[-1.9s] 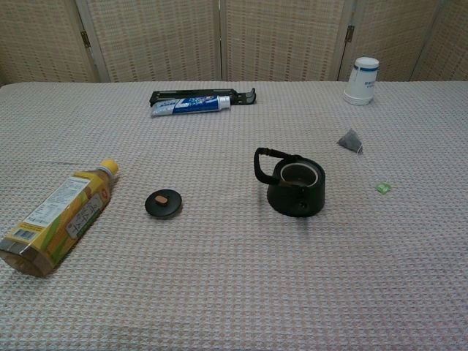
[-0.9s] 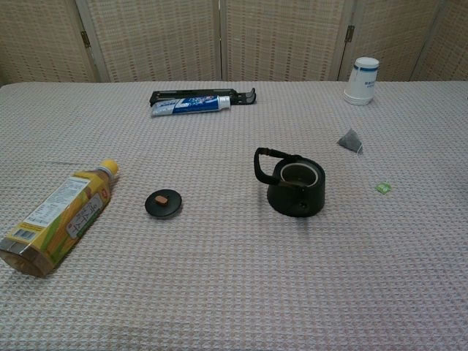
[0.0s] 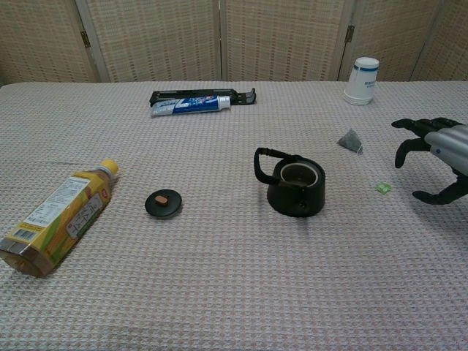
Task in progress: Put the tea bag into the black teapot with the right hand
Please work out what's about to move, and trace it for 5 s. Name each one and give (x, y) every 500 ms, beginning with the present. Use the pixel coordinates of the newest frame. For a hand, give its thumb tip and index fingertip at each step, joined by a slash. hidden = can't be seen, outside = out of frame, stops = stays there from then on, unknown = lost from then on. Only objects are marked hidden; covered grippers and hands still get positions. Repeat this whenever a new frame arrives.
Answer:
pyramid tea bag with tag: (351, 142) (351, 142) (351, 142) (351, 142) (351, 142) (351, 142) (351, 142) (351, 142) (351, 178) (330, 132) (290, 162)
right robot hand: (414, 194)/(398, 167) (399, 195)/(389, 174) (390, 194)/(382, 175) (385, 195)/(378, 178) (382, 193)/(377, 182) (382, 193)/(381, 183) (382, 184)/(384, 175) (380, 138)/(384, 129) (367, 83)/(373, 72) (339, 48)/(345, 36) (313, 61)/(318, 50)

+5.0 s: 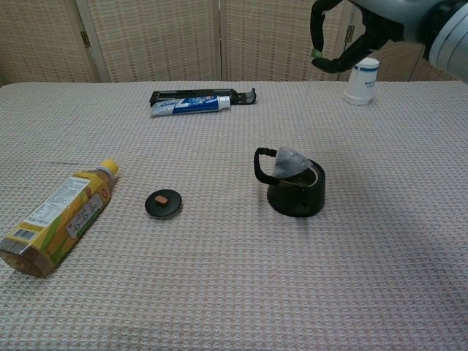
pyramid tea bag with tag: (290, 162) (302, 170) (302, 170) (302, 170) (302, 170) (302, 170) (302, 170) (302, 170) (301, 172) (301, 177) (301, 178)
right robot hand: (313, 61)/(318, 50) (320, 97)/(323, 86) (365, 125)/(364, 112) (413, 150)/(393, 106) (440, 140)/(371, 90) (391, 141)/(324, 126) (379, 162)/(315, 155) (363, 170)/(305, 163) (358, 174)/(303, 167) (353, 182)/(300, 176) (360, 167)/(302, 159)

